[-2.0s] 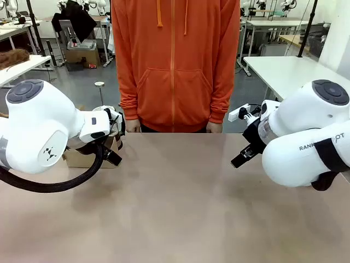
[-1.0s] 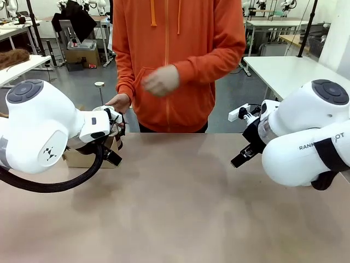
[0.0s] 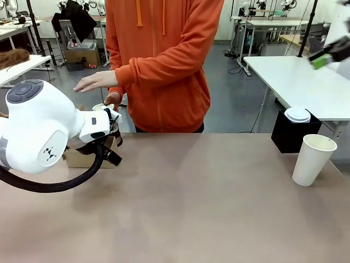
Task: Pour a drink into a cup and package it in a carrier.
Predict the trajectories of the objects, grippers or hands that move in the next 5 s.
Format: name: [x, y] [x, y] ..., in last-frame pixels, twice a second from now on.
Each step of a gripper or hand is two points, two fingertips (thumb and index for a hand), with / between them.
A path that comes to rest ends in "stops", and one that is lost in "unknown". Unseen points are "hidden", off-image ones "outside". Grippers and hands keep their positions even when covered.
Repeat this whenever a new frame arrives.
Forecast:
glass French press: [108, 125] [108, 125] [108, 125] [108, 125] [108, 125] [107, 123] [103, 113] [95, 93] [98, 91] [112, 90] [137, 89]
hand on the left: [104, 103]/[113, 110] [104, 103]/[113, 110] [105, 103]/[113, 111] [105, 104]/[113, 111] [105, 104]/[113, 111] [104, 103]/[111, 110] [99, 95]/[104, 101] [91, 76]/[93, 84] [94, 75]/[95, 82] [107, 73]/[108, 81] [131, 70]/[131, 79]
hand on the right: [82, 91]/[74, 90] [83, 96]/[75, 94] [85, 102]/[78, 100] [87, 108]/[81, 105] [89, 110]/[83, 107] [91, 109]/[84, 106] [93, 96]/[83, 94] [90, 71]/[76, 70] [93, 70]/[78, 69] [109, 68]/[95, 67] [138, 66]/[124, 64]
robot's right gripper: [308, 63]/[310, 67] outside outside [348, 109]/outside [348, 117]/outside [343, 133]/[348, 150] [329, 146]/[334, 161] [317, 152]/[323, 167] [308, 154]/[314, 168] [300, 154]/[306, 166] [300, 154]/[306, 167]

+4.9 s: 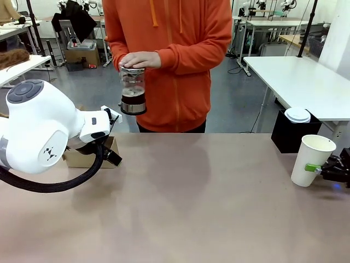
white paper cup: [312, 161] [316, 148] [264, 127] [233, 119] [222, 121] stops
glass French press: [133, 89] [151, 90] [160, 88] [168, 87] [180, 89] [195, 91] [198, 92] [201, 93] [202, 92] [203, 90] [203, 88]
hand on the left: [128, 70]/[128, 79] [144, 68]/[142, 79] [151, 66]/[149, 76] [160, 66]/[157, 76] [174, 68]/[170, 77] [194, 71]/[189, 78] [202, 70]/[198, 78] [209, 70]/[207, 78] [214, 68]/[211, 77] [217, 66]/[213, 76] [219, 64]/[215, 74]
hand on the right: [133, 66]/[120, 65] [157, 66]/[143, 64] [169, 63]/[156, 58] [178, 61]/[166, 56] [185, 61]/[180, 60] [193, 63]/[203, 66] [202, 69]/[214, 72] [211, 74]/[224, 79] [215, 75]/[228, 80] [218, 74]/[230, 81] [219, 73]/[231, 80]
robot's right gripper: [300, 154]/[306, 167] [305, 140]/[308, 152] [267, 116]/[264, 127] [223, 110]/[218, 118] [218, 118]/[212, 125] stops

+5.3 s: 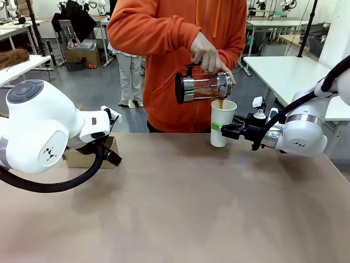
glass French press: [203, 87] [202, 93] [174, 96] [128, 110] [105, 122] [101, 125] stops
white plastic lid: hidden hidden hidden hidden hidden hidden hidden hidden hidden [230, 98] [224, 106]
hand on the left: [220, 63]/[216, 73] [207, 69]/[202, 77] [170, 72]/[166, 83] [123, 90]/[123, 99] [105, 103]/[108, 111] [109, 110]/[106, 116] [130, 121]/[126, 127] [156, 128]/[154, 135] [188, 119]/[189, 129] [208, 116]/[213, 139] [212, 115]/[216, 137]
hand on the right: [220, 72]/[232, 80] [207, 71]/[220, 72] [179, 71]/[175, 70] [134, 88]/[119, 86] [110, 103]/[94, 100] [154, 102]/[152, 109] [222, 101]/[234, 105] [281, 101]/[300, 102] [280, 99]/[288, 106] [227, 89]/[230, 96] [213, 101]/[217, 110]

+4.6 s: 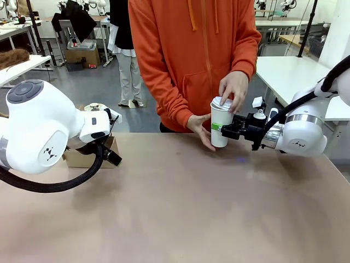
white paper cup: [222, 123] [221, 124] [222, 125] [223, 125] [223, 125] [223, 125] [223, 122] [229, 107] [241, 82] [242, 74] [243, 75]
glass French press: [101, 125] [101, 125] [101, 125] [101, 125] [101, 125] [101, 125] [103, 125] [129, 120] [232, 95] hidden hidden
white plastic lid: [224, 104] [224, 107] [224, 108] [225, 108] [225, 108] [225, 108] [226, 105] [232, 87] [244, 55] [247, 44] [247, 45]
hand on the left: [211, 115]/[215, 137] [212, 115]/[217, 138] [213, 115]/[217, 138] [213, 116]/[217, 139] [195, 119]/[199, 135] [145, 116]/[143, 123] [99, 105]/[93, 109] [130, 101]/[127, 107] [222, 84]/[219, 92] outside outside
hand on the right: [221, 94]/[221, 105] [211, 102]/[216, 111] [211, 105]/[218, 113] [210, 107]/[218, 114] [216, 105]/[224, 114] [223, 104]/[231, 113] [221, 104]/[225, 111] outside outside outside outside
robot's right gripper: [218, 118]/[212, 125] [218, 119]/[212, 126] [218, 119]/[212, 126] [218, 119]/[213, 126] [218, 119]/[212, 126] [218, 119]/[212, 126] [218, 120]/[212, 126] [224, 100]/[219, 107] [230, 78]/[227, 85] [231, 68]/[228, 75] [232, 68]/[229, 75]

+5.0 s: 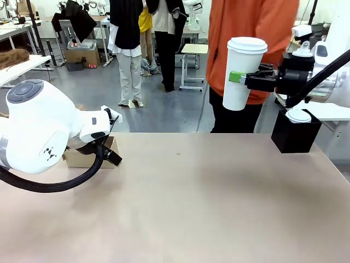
brown cardboard cup carrier: [90, 146] [90, 146] [90, 146] [90, 146] [90, 146] [90, 146] [90, 146] [90, 146] [90, 146] [89, 143] [102, 123]
white lidded paper cup: hidden hidden [72, 140] [72, 140] [72, 140] [72, 140] [73, 140] [73, 140] [73, 140] [72, 137] [83, 116]
robot's left gripper: [119, 164]/[101, 152] [119, 160]/[101, 148] [109, 116]/[86, 108] [100, 92]/[73, 88] [104, 107]/[78, 105] [97, 110]/[71, 108] [88, 116]/[82, 115] [87, 117]/[81, 116] [84, 117]/[83, 117] [83, 113]/[83, 113] [96, 89]/[95, 89]

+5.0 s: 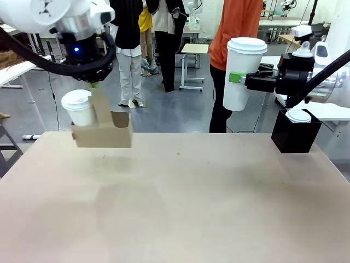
white paper cup: [243, 75] [243, 75] [243, 75] [243, 75] [243, 75] [239, 79] [227, 105] [219, 120] [213, 128] [201, 135] [190, 146]
white plastic lid: [247, 45] [247, 45] [247, 45] [247, 45] [247, 45] [244, 50] [229, 79] [221, 96] [215, 107] [203, 113] [192, 123]
brown cardboard cup carrier: [102, 123] [142, 144] [162, 168] [170, 180] stops
white lidded paper cup: [83, 116] [125, 136] [144, 161] [152, 173] stops
hand on the left: outside [213, 79]/[209, 82] outside outside outside outside outside outside [154, 107]/[154, 112] [157, 115]/[159, 119] [149, 125]/[149, 130]
hand on the right: outside outside [221, 73]/[223, 77] [218, 77]/[218, 81] [216, 85]/[215, 89] [217, 91]/[216, 95] [204, 94]/[203, 99] [206, 98]/[206, 103] [215, 104]/[217, 109] [223, 111]/[224, 117] [216, 117]/[218, 123]
robot's left gripper: [96, 89]/[95, 89] [139, 108]/[139, 108] [167, 136]/[167, 136] [171, 154]/[171, 154] [173, 154]/[170, 154] [178, 148]/[164, 148] [176, 125]/[146, 122] [122, 116]/[99, 106] [114, 118]/[93, 107] [102, 124]/[84, 113] [80, 142]/[72, 126]
robot's right gripper: [232, 69]/[229, 76] [232, 69]/[229, 76] [232, 69]/[229, 76] [232, 69]/[229, 76] [232, 69]/[229, 76] [231, 72]/[228, 78] [216, 98]/[220, 103] [202, 123]/[212, 134] [201, 124]/[211, 135] [188, 126]/[199, 139] [174, 141]/[186, 153]

